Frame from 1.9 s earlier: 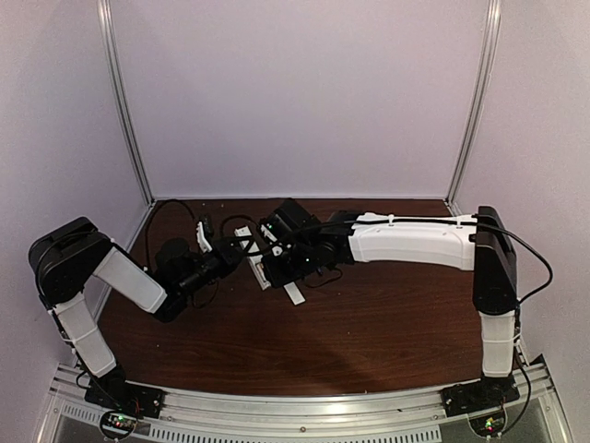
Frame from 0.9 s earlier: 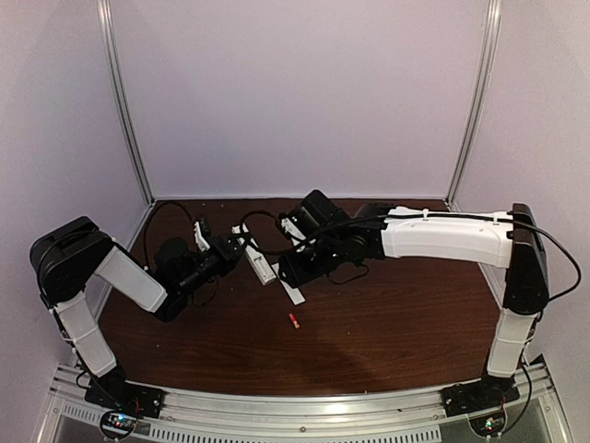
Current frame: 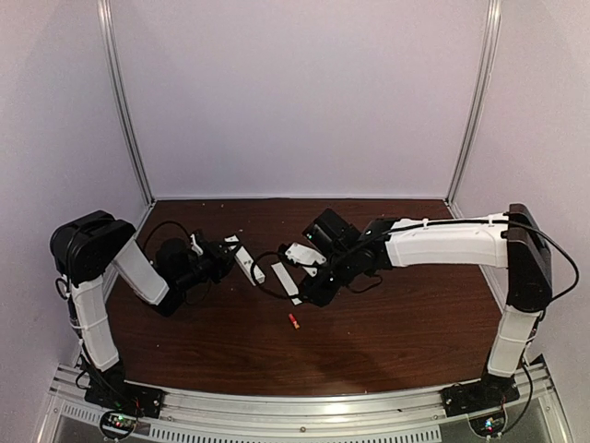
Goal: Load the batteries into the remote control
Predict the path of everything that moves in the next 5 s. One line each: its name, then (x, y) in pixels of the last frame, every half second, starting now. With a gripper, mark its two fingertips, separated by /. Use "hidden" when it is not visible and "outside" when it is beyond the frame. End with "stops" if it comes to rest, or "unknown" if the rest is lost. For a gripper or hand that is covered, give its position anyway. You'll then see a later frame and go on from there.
white remote control: (245, 260) (229, 273) (226, 278) (226, 282) (226, 285) (226, 285) (228, 285) (237, 280) (248, 275) (252, 277) (253, 276)
red battery: (294, 320) (294, 320) (294, 320) (294, 320) (294, 320) (299, 320) (285, 288) hidden hidden (254, 288) (254, 286)
robot's left gripper: (240, 250)/(241, 244) (226, 262)/(226, 256) (224, 265)/(224, 260) (224, 269)/(225, 264) (223, 272)/(224, 267) (223, 272)/(224, 267) (224, 271)/(225, 266) (243, 263)/(244, 258) (254, 262)/(253, 255) (258, 266)/(258, 259) (262, 264)/(261, 257)
robot's right gripper: (300, 299)/(309, 287) (272, 304)/(283, 294) (297, 278)/(310, 271) (292, 311)/(303, 302) (289, 320)/(299, 311) (294, 314)/(295, 313) (284, 292)/(285, 291) (244, 247)/(244, 246) (240, 275)/(239, 273) (251, 291)/(250, 290) (251, 287)/(250, 286)

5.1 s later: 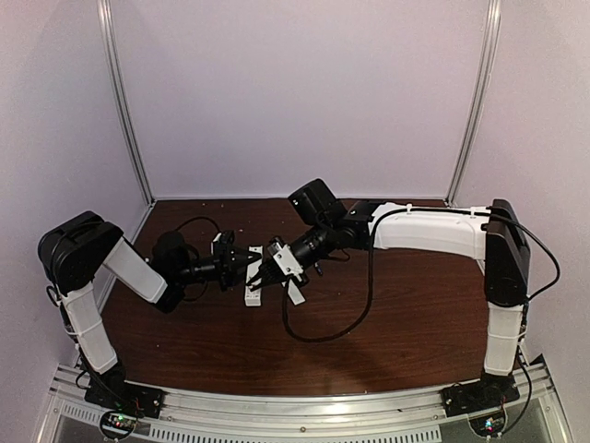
robot's right gripper: (251, 288)/(250, 286) (254, 291)/(253, 289) (260, 293)/(258, 291) (256, 296)/(254, 294) (260, 297)/(257, 293) (266, 304)/(256, 290) (270, 301)/(255, 254) (260, 238)/(270, 216) (258, 279)/(267, 264) (257, 289)/(266, 274) (257, 285)/(264, 276)

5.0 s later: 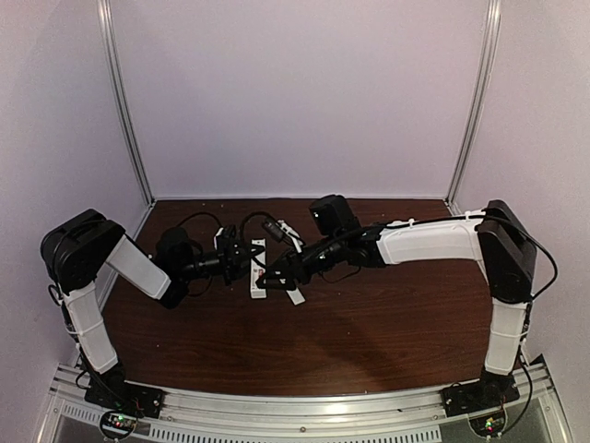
white remote control: (258, 269) (257, 266) (256, 264) (256, 265) (256, 272) (251, 275) (249, 270) (247, 273) (246, 275) (247, 274) (258, 269)
red battery: (261, 278) (259, 275) (257, 275) (257, 277) (256, 283) (251, 287) (250, 283) (247, 286) (246, 289) (247, 288) (258, 282)
robot's left gripper: (265, 257)/(264, 250) (264, 252)/(263, 246) (263, 250)/(262, 243) (266, 253)/(265, 246) (264, 260)/(263, 253) (259, 260)/(259, 255) (255, 249)/(257, 245) (252, 260)/(255, 257) (252, 262)/(255, 258) (252, 262)/(255, 258) (265, 256)/(267, 251)
robot's right gripper: (257, 285)/(264, 277) (259, 282)/(263, 280) (259, 280)/(262, 280) (255, 271)/(260, 273) (271, 264)/(281, 264) (319, 241)/(333, 234) (315, 242)/(327, 236) (310, 267)/(321, 260) (317, 271)/(322, 268) (326, 267)/(327, 266) (318, 235)/(318, 233)

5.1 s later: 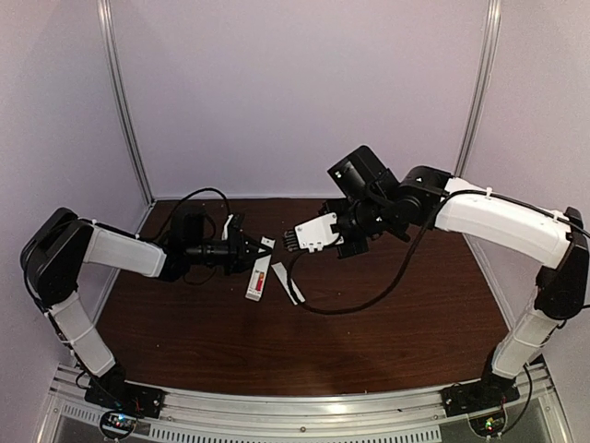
white remote control: (260, 269) (274, 268) (281, 265) (286, 259) (288, 256) (289, 254) stops
red battery: (260, 281) (272, 281) (280, 279) hidden hidden (287, 271) (287, 272) (287, 271) hidden hidden hidden
robot's left gripper: (269, 257)/(271, 252) (284, 258)/(286, 252) (294, 255)/(296, 249) (297, 248)/(299, 242) (300, 237)/(301, 231) (302, 240)/(302, 235) (303, 241)/(303, 236) (303, 240)/(304, 235) (305, 242)/(306, 237) stops
robot's right gripper: (318, 240)/(317, 237) (293, 259)/(292, 257) (283, 270)/(281, 269) (277, 274)/(276, 272) (286, 253)/(284, 252) (297, 252)/(295, 251) (293, 257)/(291, 256) (289, 259)/(287, 258) (289, 261)/(287, 260) stops

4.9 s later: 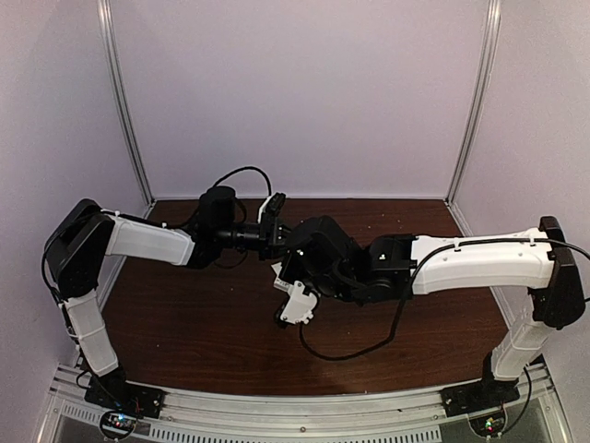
white remote control: (293, 257) (293, 257) (293, 255) (292, 241) (292, 226) (293, 218) (293, 214) stops
red battery: hidden hidden (290, 273) hidden hidden (291, 234) (291, 230) stops
purple battery: hidden hidden (285, 270) hidden hidden (286, 230) (286, 226) stops
robot's left gripper: (307, 244)/(308, 239) (307, 244)/(308, 239) (307, 242)/(308, 237) (307, 238)/(308, 233) (303, 214)/(304, 209) (305, 197)/(305, 192) stops
robot's right gripper: (289, 265)/(285, 263) (290, 265)/(283, 262) (292, 262)/(282, 256) (302, 260)/(281, 226) (293, 262)/(301, 208) (276, 266)/(291, 216) (275, 251)/(292, 204) (276, 252)/(288, 206) (281, 250)/(288, 211) (285, 240)/(289, 209) (289, 234)/(291, 211)

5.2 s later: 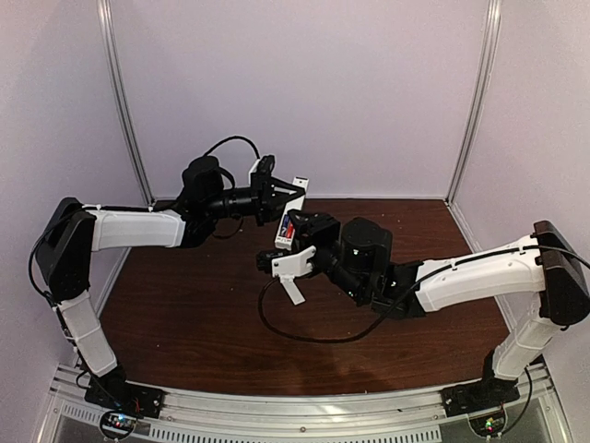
white remote control: (291, 213) (291, 213) (291, 212) (291, 211) (291, 214) (268, 204) (239, 230) (232, 268) (233, 276) (235, 271) (240, 268)
red battery: (289, 229) (289, 229) (289, 228) (289, 228) (289, 229) (269, 217) (242, 243) (237, 279) (239, 285) hidden hidden
purple battery: (285, 224) (285, 224) (284, 224) (283, 225) (284, 227) (263, 216) (237, 242) (231, 279) (233, 286) hidden hidden
robot's left gripper: (303, 198)/(303, 192) (303, 199)/(303, 192) (303, 198)/(303, 192) (304, 197)/(303, 191) (302, 201)/(302, 194) (278, 179)/(278, 173) (243, 217)/(244, 212) (230, 250)/(232, 246) (233, 266)/(234, 260) (235, 258)/(236, 253) (235, 249)/(237, 244)
robot's right gripper: (291, 234)/(291, 213) (293, 239)/(293, 212) (292, 237)/(293, 204) (284, 237)/(284, 211) (284, 233)/(284, 216) (289, 247)/(293, 204) (279, 220)/(307, 188) (248, 242)/(274, 223) (229, 276)/(255, 256) (234, 287)/(259, 267) (246, 280)/(253, 275)

